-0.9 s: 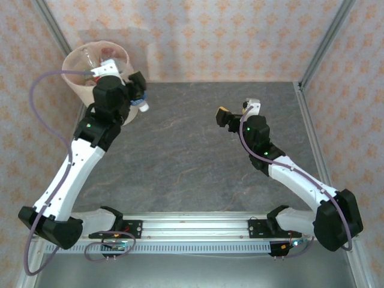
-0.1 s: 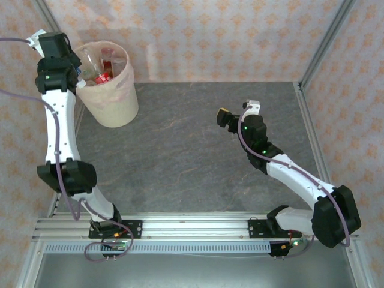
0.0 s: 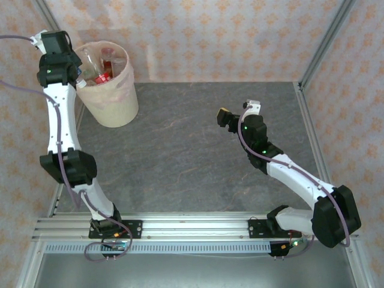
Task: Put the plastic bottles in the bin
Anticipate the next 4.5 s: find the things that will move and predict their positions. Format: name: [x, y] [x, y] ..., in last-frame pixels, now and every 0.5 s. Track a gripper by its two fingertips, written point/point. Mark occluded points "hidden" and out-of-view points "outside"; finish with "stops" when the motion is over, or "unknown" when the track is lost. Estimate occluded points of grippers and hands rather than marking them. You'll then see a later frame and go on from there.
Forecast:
clear plastic bottle with blue label: [73, 65] [78, 64] [80, 69] [81, 74] stops
robot's left gripper: [52, 64]/[65, 55] [59, 62]/[72, 55] [58, 61]/[80, 49] [65, 69]/[84, 56] [69, 62]/[88, 47] [99, 72]/[121, 63] [102, 125]/[124, 116] [105, 141]/[126, 135] [113, 138]/[134, 134] [110, 138]/[130, 133]
robot's right gripper: [224, 109]/[244, 112] [226, 110]/[247, 113] [225, 110]/[246, 114] [225, 113]/[246, 116] [225, 114]/[246, 117] [243, 113]/[265, 119] [269, 126]/[290, 135] [270, 130]/[291, 139] [263, 130]/[283, 135] [261, 130]/[281, 136]

